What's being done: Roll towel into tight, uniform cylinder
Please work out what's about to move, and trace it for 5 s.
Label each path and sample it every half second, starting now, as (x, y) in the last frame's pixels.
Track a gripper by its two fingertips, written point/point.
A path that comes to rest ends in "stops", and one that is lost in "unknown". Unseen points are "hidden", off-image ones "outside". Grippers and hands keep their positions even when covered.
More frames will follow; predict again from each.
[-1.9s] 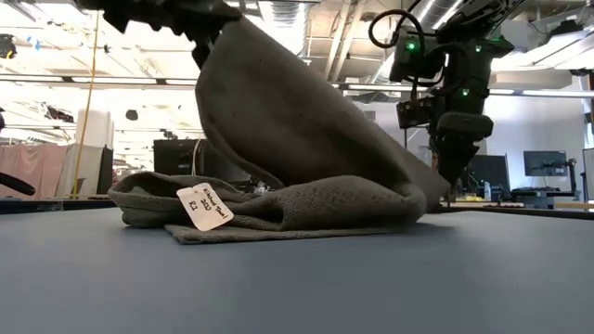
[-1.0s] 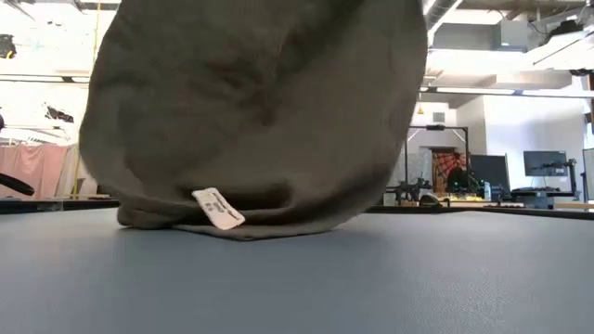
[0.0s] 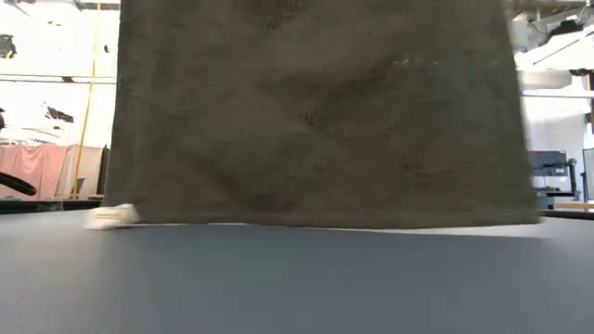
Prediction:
grey kitchen towel: (317, 93) (293, 136) (290, 183) (295, 208) (288, 210) (288, 210) (313, 208) (352, 200) (347, 196) (337, 206) (334, 206)
left gripper: outside outside (242, 132)/(238, 133) (238, 156)/(233, 156) (239, 157)/(235, 158) (242, 155)/(237, 156) (234, 161)/(229, 162) (223, 170)/(218, 171) (203, 179)/(198, 179) (175, 191)/(169, 191) (171, 194)/(165, 194)
right gripper: outside (387, 47)/(382, 45) (393, 110)/(387, 107) (394, 158)/(389, 156) (397, 121)/(385, 118) (369, 170)/(356, 167) (402, 204)/(390, 202) (423, 164)/(417, 163) (400, 145)/(395, 143) (409, 162)/(403, 160) (405, 149)/(398, 145)

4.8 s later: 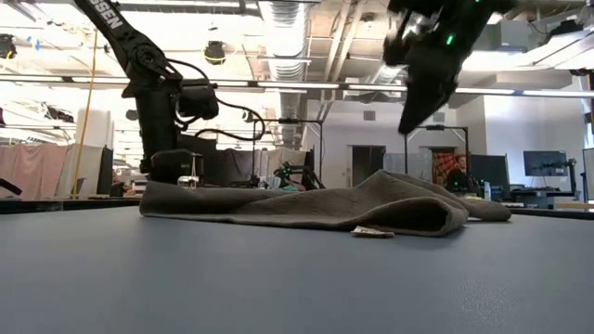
grey kitchen towel: (334, 206) (334, 206) (334, 206) (345, 169) (355, 133) (313, 66) (317, 110) (328, 165) (337, 189) (348, 197) (370, 197)
left gripper: (167, 195)/(162, 195) (176, 193)/(171, 193) (178, 193)/(173, 193) (193, 107)/(188, 108) (209, 21)/(203, 23) outside outside (194, 82)/(185, 87) (194, 114)/(183, 122) (190, 128)/(180, 135) (182, 134)/(175, 139)
right gripper: (407, 135)/(400, 132) (403, 172)/(394, 165) (410, 195)/(402, 189) outside outside outside outside (444, 109)/(438, 108) (450, 134)/(443, 133) (460, 173)/(453, 172) (475, 159)/(467, 157)

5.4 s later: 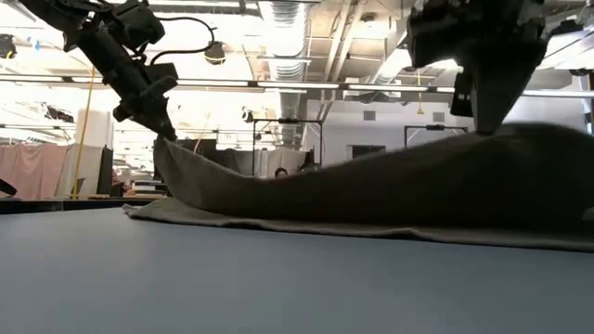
grey kitchen towel: (390, 195) (358, 218) (362, 220) (362, 221) (362, 220) (362, 220) (362, 220) (362, 220) (362, 220) (357, 217) (348, 212)
left gripper: (176, 138)/(171, 142) (174, 141)/(168, 144) (158, 155)/(153, 157) (156, 162)/(151, 164) (183, 132)/(177, 135) (217, 146)/(205, 150) (232, 181)/(216, 186) (225, 189)/(212, 193) (218, 198)/(208, 199) (203, 194)/(194, 195) (183, 181)/(176, 182)
right gripper: (488, 135)/(480, 134) (532, 187)/(520, 186) (558, 215)/(545, 212) (584, 220)/(573, 216) (563, 195)/(554, 192) (506, 180)/(497, 178) (464, 184)/(456, 182) (453, 191)/(446, 188) (443, 197)/(436, 194) (450, 208)/(441, 205) (466, 221)/(455, 219)

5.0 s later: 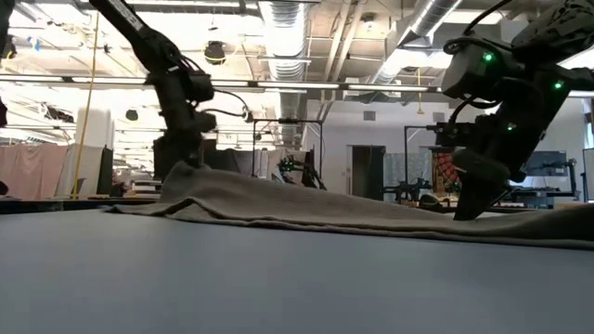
grey kitchen towel: (348, 212) (352, 208) (357, 204) (357, 203) (357, 203) (357, 203) (361, 198) (363, 168) (323, 163) (346, 188) (345, 198)
left gripper: (183, 182)/(176, 183) (183, 172)/(177, 173) (212, 145)/(206, 147) (222, 135)/(216, 138) (223, 135)/(217, 137) (223, 134)/(217, 137) (226, 124)/(220, 127) (226, 79)/(221, 82) (205, 68)/(199, 71) (135, 127)/(128, 127) (86, 154)/(79, 154)
right gripper: (466, 221)/(455, 219) (465, 220)/(454, 218) (464, 221)/(453, 218) (475, 208)/(466, 205) (522, 204)/(514, 202) (581, 217)/(572, 214) (565, 195)/(556, 193) (487, 97)/(480, 95) (474, 75)/(467, 74) outside outside

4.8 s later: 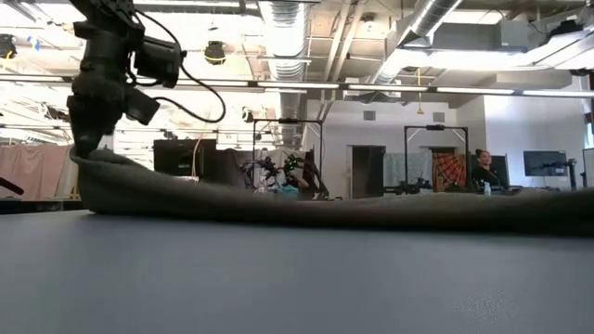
grey kitchen towel: (343, 202) (348, 189) (306, 212) (306, 212) (323, 218) (348, 227) (378, 238) (408, 249) (311, 267) (306, 269) (297, 167)
left gripper: (87, 155)/(81, 155) (84, 153)/(77, 153) (58, 154)/(52, 153) (185, 137)/(175, 136) (161, 187)/(152, 187) (149, 208)/(140, 208) (144, 211)/(136, 211) (139, 213)/(132, 213) (171, 180)/(162, 180) (244, 208)/(234, 209) outside
right gripper: outside outside outside (540, 173)/(532, 168) outside outside outside outside (377, 162)/(369, 158) (318, 173)/(313, 168) outside

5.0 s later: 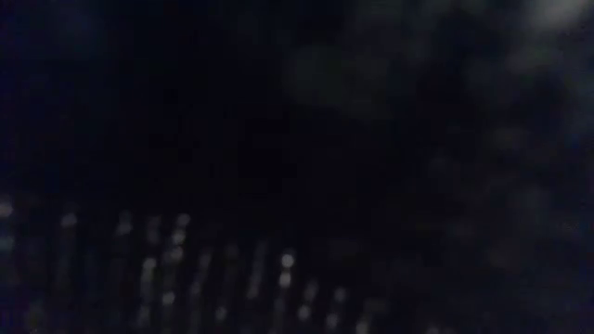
grey kitchen towel: (297, 167) (297, 167) (294, 223) (291, 264) (287, 264) (283, 264) (209, 213) stops
left gripper: outside outside outside (216, 197)/(203, 201) (223, 200)/(198, 212) (229, 202)/(193, 224) (134, 215)/(127, 215) (203, 140)/(198, 143) (205, 142)/(200, 145) stops
right gripper: outside outside outside (378, 212)/(371, 210) (389, 214)/(382, 211) (400, 215)/(393, 212) (441, 218)/(434, 217) (434, 187)/(428, 184) (434, 201)/(425, 199) (435, 212)/(422, 211) (435, 212)/(423, 211)

